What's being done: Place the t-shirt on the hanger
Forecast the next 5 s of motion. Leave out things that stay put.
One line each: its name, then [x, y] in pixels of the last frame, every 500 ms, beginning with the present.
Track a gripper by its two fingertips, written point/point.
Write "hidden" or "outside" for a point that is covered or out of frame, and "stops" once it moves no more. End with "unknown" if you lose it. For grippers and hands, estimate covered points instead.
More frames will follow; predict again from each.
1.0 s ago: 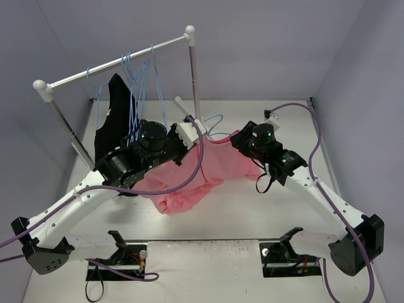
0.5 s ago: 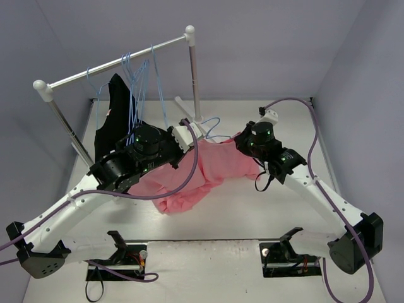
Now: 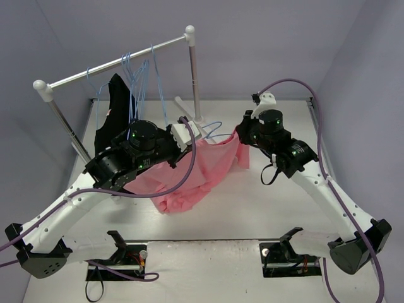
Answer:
pink t-shirt: [188, 171] [187, 171] [188, 171] [188, 172] [189, 171] [190, 170] [190, 169] [192, 170] [195, 170] [212, 174] [223, 153]
light blue hanger: [204, 140] [202, 138] [200, 138] [201, 137] [202, 136] [202, 134] [203, 136] [203, 137] [204, 135] [212, 134] [220, 111]
robot's left gripper: [194, 147]/[194, 147] [194, 141]/[194, 141] [189, 140]/[189, 140] [195, 144]/[195, 144] [195, 141]/[195, 141] [193, 141]/[193, 141] [192, 144]/[192, 144] [192, 146]/[192, 146] [186, 143]/[186, 143] [170, 137]/[173, 141] [139, 107]/[155, 117]
robot's right gripper: [237, 128]/[237, 128] [224, 131]/[224, 131] [225, 134]/[225, 134] [220, 138]/[220, 138] [218, 138]/[226, 133] [232, 130]/[243, 123] [234, 137]/[242, 126] [227, 141]/[233, 130] [231, 142]/[231, 141] [250, 146]/[250, 146] [271, 127]/[271, 127]

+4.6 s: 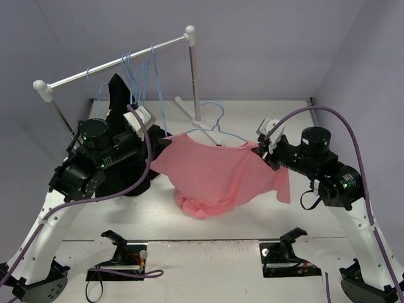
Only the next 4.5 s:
pink t-shirt: [218, 175] [225, 146] [231, 116] [231, 117] [219, 120] [212, 121] [209, 120] [206, 120] stops
light blue hanger: [215, 133] [222, 103] [230, 72] [225, 73] [206, 71] [190, 70] [187, 70] stops
robot's left gripper: [162, 130]/[170, 139] [130, 101]/[147, 111] [112, 95]/[131, 102] [114, 108]/[132, 115] [107, 123]/[125, 127] [79, 145]/[101, 148] [81, 155]/[103, 157] [74, 157]/[99, 160] [59, 175]/[87, 176] [61, 178]/[89, 177]
robot's right gripper: [252, 146]/[252, 146] [285, 106]/[285, 106] [282, 70]/[282, 70] [264, 112]/[264, 112] [231, 97]/[231, 97] [207, 83]/[207, 83] [203, 102]/[205, 102] [235, 96]/[261, 88] [283, 146]/[311, 147] [282, 151]/[310, 153]

